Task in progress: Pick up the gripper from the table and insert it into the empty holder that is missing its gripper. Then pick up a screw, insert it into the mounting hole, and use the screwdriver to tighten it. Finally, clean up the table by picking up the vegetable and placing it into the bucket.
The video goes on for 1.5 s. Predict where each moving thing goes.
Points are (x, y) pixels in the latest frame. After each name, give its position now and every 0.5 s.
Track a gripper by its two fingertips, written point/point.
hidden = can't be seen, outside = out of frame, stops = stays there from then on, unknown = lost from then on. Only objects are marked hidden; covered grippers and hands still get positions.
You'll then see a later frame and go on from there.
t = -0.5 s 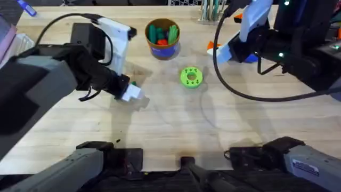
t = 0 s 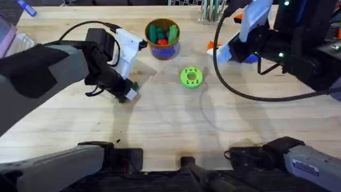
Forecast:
small green toy vegetable: (133, 87) hidden (167, 14) hidden
left gripper: (135, 96)/(134, 86) (135, 11)/(133, 2) (170, 26)/(168, 16) (177, 28)/(175, 19)
right gripper: (208, 51)/(234, 19) (207, 54)/(234, 22) (207, 56)/(233, 25) (207, 58)/(233, 30)

